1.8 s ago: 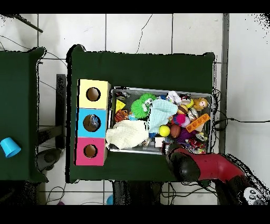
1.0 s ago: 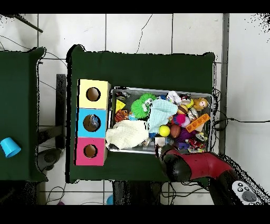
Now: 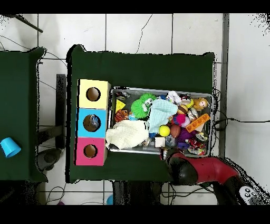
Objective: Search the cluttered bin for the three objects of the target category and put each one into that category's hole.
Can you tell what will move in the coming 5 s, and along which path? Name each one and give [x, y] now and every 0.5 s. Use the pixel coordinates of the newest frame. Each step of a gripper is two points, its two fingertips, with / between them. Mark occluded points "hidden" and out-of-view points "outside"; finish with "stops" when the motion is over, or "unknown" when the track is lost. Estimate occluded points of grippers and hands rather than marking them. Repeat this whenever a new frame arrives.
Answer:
gripper: [164, 147]/[172, 147] [167, 147]/[175, 147] [168, 146]/[176, 146] [167, 147]/[175, 147] [164, 148]/[171, 148] [164, 150]/[172, 150] [165, 149]/[172, 149] [160, 147]/[168, 147] [158, 146]/[166, 146] [159, 146]/[166, 145] [160, 145]/[167, 144]

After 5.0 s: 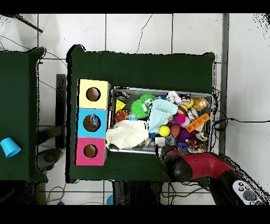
pale wooden cube: [160, 142] [160, 142] [160, 142] [162, 142] [165, 141] [165, 141] [165, 141] [164, 141] [161, 142] stops
gripper: [160, 145]/[167, 144] [157, 146]/[165, 145] [158, 146]/[165, 145] [159, 146]/[167, 145] [162, 145]/[170, 145] [163, 145]/[171, 144] [163, 144]/[171, 144] [164, 143]/[172, 143] [164, 140]/[171, 141] [160, 140]/[167, 140] [159, 139]/[166, 140]

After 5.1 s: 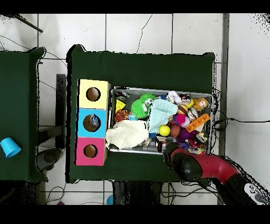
gripper: [159, 139]/[166, 139] [158, 139]/[165, 139] [152, 138]/[159, 137] [151, 137]/[159, 137] [151, 137]/[159, 137] [151, 137]/[158, 138] [155, 140]/[163, 140] [162, 140]/[170, 141] [162, 141]/[170, 142] [160, 145]/[168, 145] [163, 146]/[171, 146]

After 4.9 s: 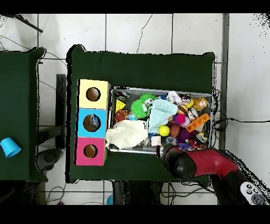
gripper: [161, 146]/[169, 145] [170, 147]/[178, 148] [172, 146]/[180, 147] [167, 144]/[175, 144] [164, 145]/[172, 145] [167, 147]/[174, 147] [168, 146]/[175, 147] [165, 147]/[172, 146] [168, 146]/[176, 145] [172, 148]/[179, 147] [175, 148]/[183, 147]

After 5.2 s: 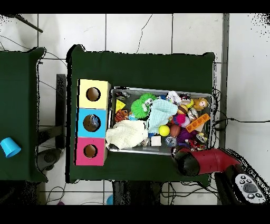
gripper: [177, 147]/[185, 147] [178, 146]/[186, 146] [179, 145]/[187, 145] [182, 144]/[190, 145] [183, 141]/[191, 142] [181, 139]/[189, 141] [179, 137]/[187, 138] [177, 137]/[185, 138] [177, 136]/[185, 138] [174, 137]/[182, 138] [169, 138]/[177, 139]

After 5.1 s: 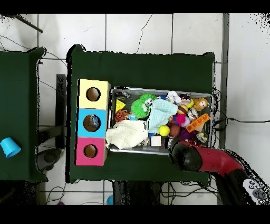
gripper: [169, 138]/[177, 139] [168, 138]/[175, 139] [165, 138]/[172, 139] [163, 139]/[171, 140] [165, 140]/[173, 141] [167, 142]/[175, 142] [167, 143]/[175, 143] [168, 143]/[176, 144] [171, 143]/[179, 143] [175, 141]/[183, 141] [176, 142]/[184, 142]

